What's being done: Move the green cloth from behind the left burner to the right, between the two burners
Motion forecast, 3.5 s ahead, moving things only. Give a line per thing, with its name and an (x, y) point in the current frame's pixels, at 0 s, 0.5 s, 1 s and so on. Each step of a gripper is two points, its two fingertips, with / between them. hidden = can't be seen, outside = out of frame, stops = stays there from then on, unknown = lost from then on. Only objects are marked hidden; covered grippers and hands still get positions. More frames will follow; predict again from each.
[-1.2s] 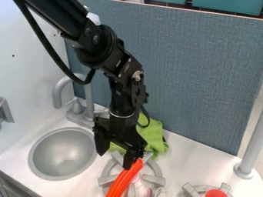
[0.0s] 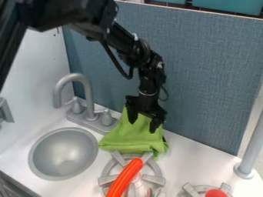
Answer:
green cloth: (136, 135) (138, 136) (140, 137) (142, 138) (161, 153) (181, 168) (183, 165) (185, 162)
black robot gripper: (132, 123)/(152, 132) (134, 128)/(154, 135) (137, 132)/(155, 138) (139, 137)/(157, 141) (158, 152)/(178, 158) (178, 165)/(199, 174) (169, 143)/(191, 155) (161, 122)/(184, 136)

